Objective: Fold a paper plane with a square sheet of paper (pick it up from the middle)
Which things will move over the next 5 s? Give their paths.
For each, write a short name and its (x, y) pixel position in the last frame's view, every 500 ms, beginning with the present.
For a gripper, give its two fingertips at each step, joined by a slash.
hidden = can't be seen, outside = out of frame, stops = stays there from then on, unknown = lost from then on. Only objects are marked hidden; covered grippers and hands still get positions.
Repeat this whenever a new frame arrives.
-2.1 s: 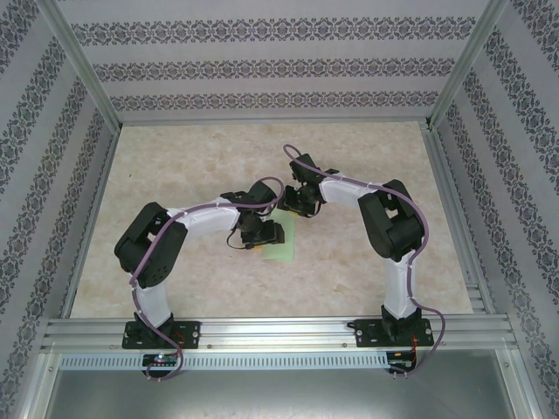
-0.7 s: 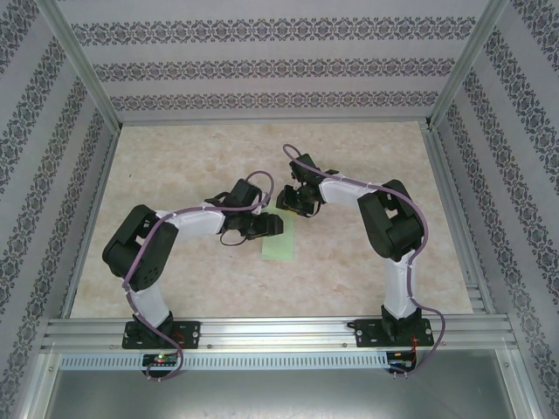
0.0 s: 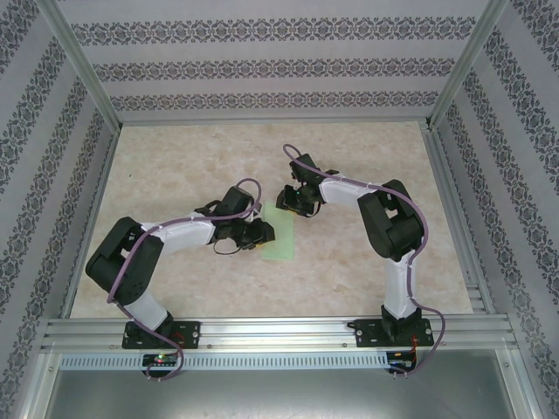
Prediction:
robot's left gripper: (268, 243)/(274, 240) (267, 247)/(273, 243) (279, 234)/(287, 229) (279, 235)/(290, 228) (277, 237)/(290, 229) (276, 237)/(285, 231) (275, 239)/(284, 233) (275, 239)/(284, 233) (276, 233)/(284, 228) (278, 233)/(285, 229) (267, 240)/(272, 237)
robot's right gripper: (279, 208)/(288, 212) (279, 208)/(288, 211) (279, 208)/(288, 211) (278, 207)/(287, 211) (279, 196)/(289, 202) (295, 219)/(303, 223) (289, 231)/(297, 233) (289, 231)/(293, 233) (289, 232)/(290, 232) (288, 231)/(288, 231) (283, 233)/(283, 233)

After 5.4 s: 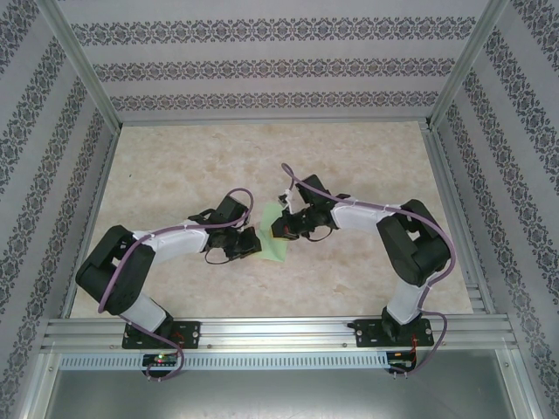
robot's left gripper: (257, 252)/(259, 251) (255, 256)/(256, 256) (253, 255)/(254, 254) (248, 250)/(249, 250) (246, 250)/(247, 250) (262, 242)/(264, 241) (273, 239)/(274, 238) stops
robot's right gripper: (270, 237)/(270, 237) (263, 246)/(263, 246) (260, 243)/(261, 243) (256, 245)/(256, 245) (265, 244)/(265, 244) (276, 240)/(276, 240) (281, 235)/(281, 235) (284, 235)/(284, 235) stops

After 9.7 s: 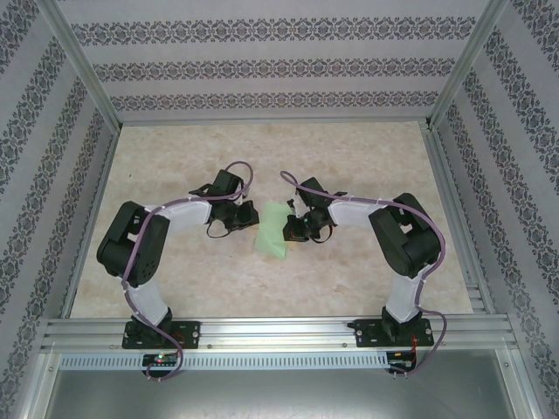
robot's left gripper: (256, 223)/(257, 223) (271, 232)/(272, 232) (271, 237)/(272, 237) stops
robot's right gripper: (286, 240)/(286, 240) (286, 240)/(286, 240) (285, 236)/(287, 236) (275, 245)/(276, 245) (278, 252)/(279, 252) (278, 254)/(279, 254) (279, 260)/(280, 260) (272, 247)/(273, 247) (277, 258)/(278, 258) (284, 264)/(285, 264) (276, 253)/(276, 253)

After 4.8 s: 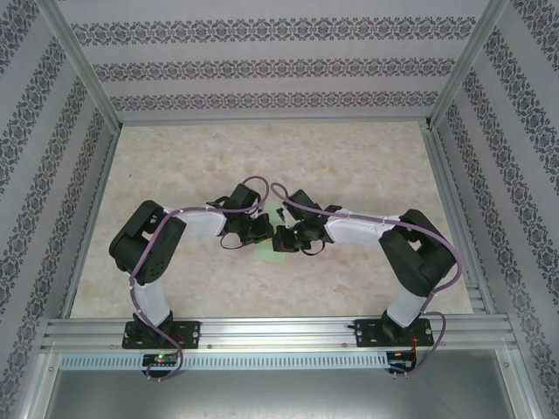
robot's left gripper: (272, 238)/(272, 238) (272, 238)/(272, 237) (275, 244)/(275, 244) (275, 247)/(275, 247) (274, 247)/(274, 247) (270, 242)/(270, 242) (261, 231)/(261, 231) (249, 219)/(249, 219) (243, 222)/(251, 218) (256, 233)/(263, 229) (262, 237)/(269, 233)
robot's right gripper: (274, 250)/(275, 250) (279, 257)/(279, 257) (279, 257)/(279, 257) (279, 257)/(279, 257) (279, 258)/(279, 258) (280, 259)/(280, 259) (280, 259)/(280, 259) (280, 257)/(280, 257) (280, 217)/(290, 219) (282, 231)/(290, 233) (288, 231)/(289, 232)

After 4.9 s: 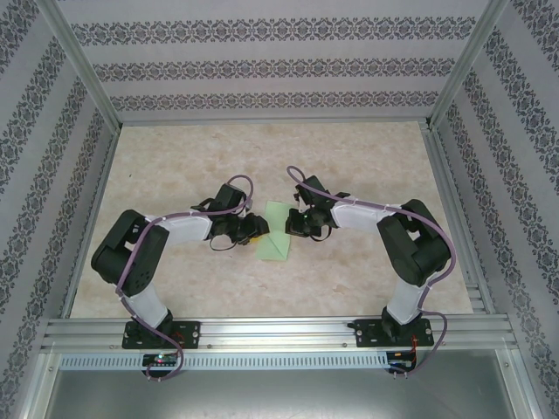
light green folded paper: (276, 230) (276, 231) (276, 231) (274, 216) (269, 194) (262, 194) (260, 197) (264, 210) (264, 216) stops
robot's left gripper: (261, 237)/(268, 233) (266, 239)/(272, 234) (272, 235)/(274, 233) (272, 224)/(272, 223) (260, 184)/(260, 184) (253, 198)/(253, 199) (263, 214)/(264, 215) (279, 211)/(293, 218) (223, 197)/(255, 197) (183, 210)/(213, 201) (188, 211)/(217, 200)
robot's right gripper: (287, 232)/(288, 232) (288, 231)/(289, 232) (288, 227)/(297, 230) (312, 206)/(331, 215) (339, 196)/(364, 211) (361, 198)/(385, 216) (361, 203)/(385, 221) (356, 199)/(378, 216) (299, 203)/(312, 208) (239, 207)/(247, 208) (240, 218)/(249, 220)

